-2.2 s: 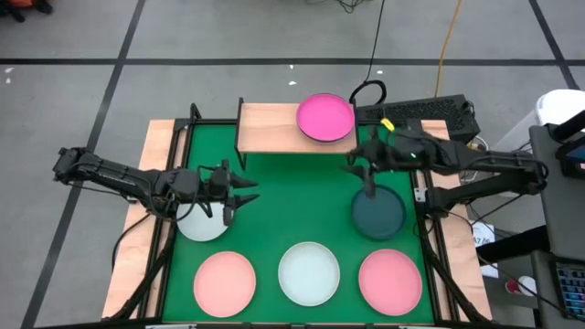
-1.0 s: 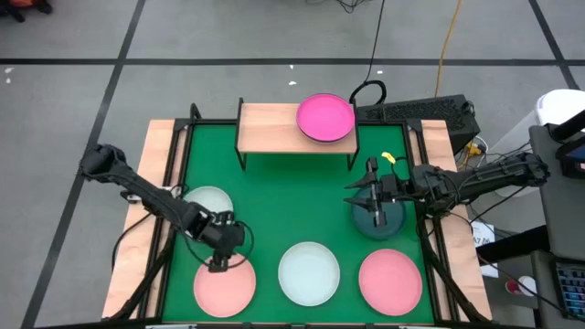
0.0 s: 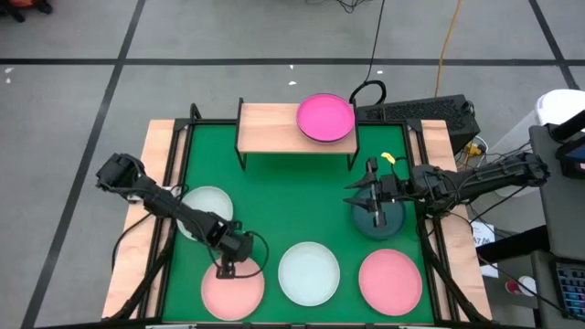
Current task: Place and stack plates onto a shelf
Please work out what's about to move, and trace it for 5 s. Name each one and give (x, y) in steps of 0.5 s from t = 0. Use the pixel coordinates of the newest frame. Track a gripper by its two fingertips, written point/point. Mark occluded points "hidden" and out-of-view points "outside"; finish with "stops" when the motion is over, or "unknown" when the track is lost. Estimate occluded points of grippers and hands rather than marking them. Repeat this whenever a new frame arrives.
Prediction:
peach plate: (233, 288) (252, 269) (284, 215) (297, 162) (315, 126) (325, 111) (325, 114) stops
robot's left gripper: (239, 257)/(239, 257) (248, 239)/(248, 239) (270, 189)/(270, 190) (274, 141)/(274, 142) (290, 99)/(291, 100) (304, 93)/(305, 94) (303, 93)/(305, 95) (302, 88)/(305, 90) (282, 107)/(283, 113) (254, 156)/(254, 162) (258, 188)/(257, 193)

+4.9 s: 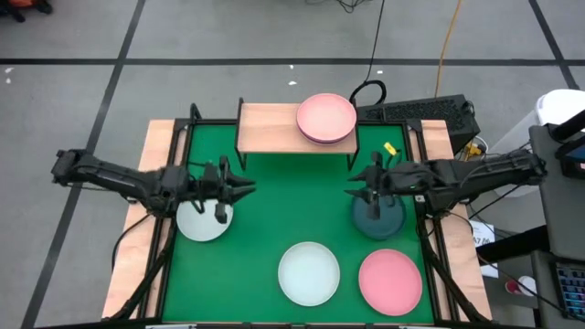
dark teal plate: (378, 212) (378, 212) (378, 212) (377, 209) (365, 202) (333, 205) (316, 154) (298, 117) (274, 112) (267, 116) (267, 117)
robot's left gripper: (256, 183)/(256, 189) (256, 188)/(256, 193) (256, 186)/(256, 192) (259, 186)/(259, 191) (260, 186)/(260, 191) (259, 183)/(260, 188) (256, 176)/(257, 181) (235, 145)/(237, 149) (230, 138)/(233, 142) stops
robot's right gripper: (345, 191)/(346, 182) (345, 225)/(345, 216) (355, 227)/(357, 219) (355, 230)/(357, 224) (358, 224)/(358, 223) (334, 234)/(334, 234) (317, 186)/(317, 186) (291, 147)/(291, 147) (269, 139)/(269, 139) (264, 144)/(264, 144) (264, 146)/(264, 146)

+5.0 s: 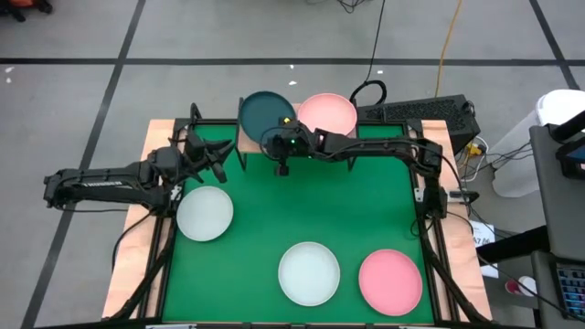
robot's left gripper: (232, 140)/(235, 144) (232, 141)/(235, 145) (232, 141)/(235, 145) (233, 143)/(236, 147) (238, 153)/(240, 158) (243, 167)/(245, 172) (230, 201)/(231, 206) (226, 217)/(228, 222) (224, 221)/(227, 225) (226, 224)/(229, 228) (223, 226)/(226, 230)
robot's right gripper: (264, 146)/(264, 146) (263, 146)/(264, 145) (265, 144)/(266, 139) (264, 152)/(265, 144) (294, 178)/(294, 171) (315, 186)/(316, 179) (324, 202)/(324, 195) stops

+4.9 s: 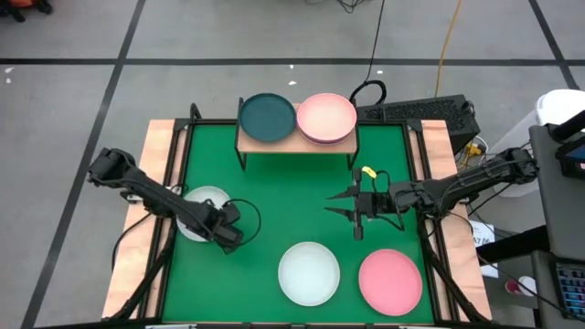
pale blue plate: (204, 214) (210, 209) (233, 196) (256, 155) (267, 121) (269, 119) stops
robot's left gripper: (225, 225)/(228, 229) (223, 228)/(223, 228) (239, 233)/(239, 233) (255, 185)/(255, 186) (258, 136)/(258, 137) (269, 137)/(268, 138) (266, 136)/(266, 137) (266, 134)/(266, 139) (259, 124)/(260, 129) (246, 131)/(247, 136) (240, 159)/(242, 163)

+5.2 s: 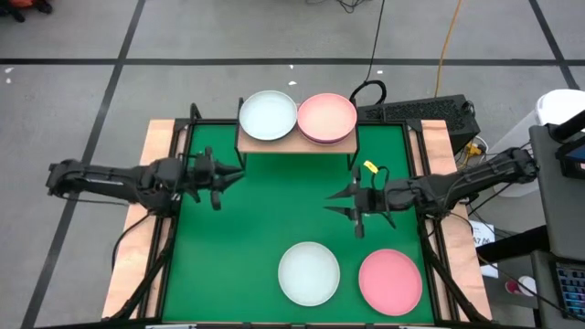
pink plate: (390, 282) (390, 282) (390, 282) (390, 282) (390, 282) (390, 282) (391, 282) (379, 280) (357, 267) (322, 217) (281, 146)
robot's right gripper: (325, 206)/(325, 199) (348, 223)/(348, 217) (371, 246)/(371, 242) (374, 252)/(375, 247) (374, 253)/(374, 249) (377, 256)/(377, 252) (381, 255)/(381, 253) (379, 253)/(379, 252) (363, 244)/(363, 244) (327, 198)/(327, 198) (304, 126)/(304, 126)

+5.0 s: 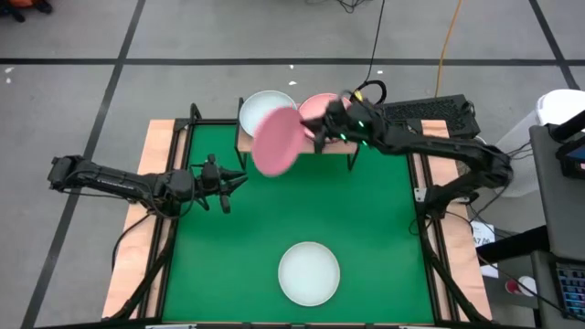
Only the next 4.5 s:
pink plate: (278, 141) (272, 103) (268, 115) stops
robot's left gripper: (247, 174)/(248, 178) (247, 174)/(248, 178) (247, 174)/(248, 178) (247, 174)/(248, 178) (250, 187)/(250, 191) (270, 203)/(270, 208) (281, 234)/(280, 239) (274, 260)/(272, 264) (277, 267)/(275, 271) (278, 275)/(275, 278)
robot's right gripper: (302, 122)/(302, 122) (295, 90)/(295, 90) (291, 98)/(292, 97) (290, 98)/(291, 96) (299, 148)/(299, 144) (332, 180)/(332, 175) (335, 189)/(335, 185) stops

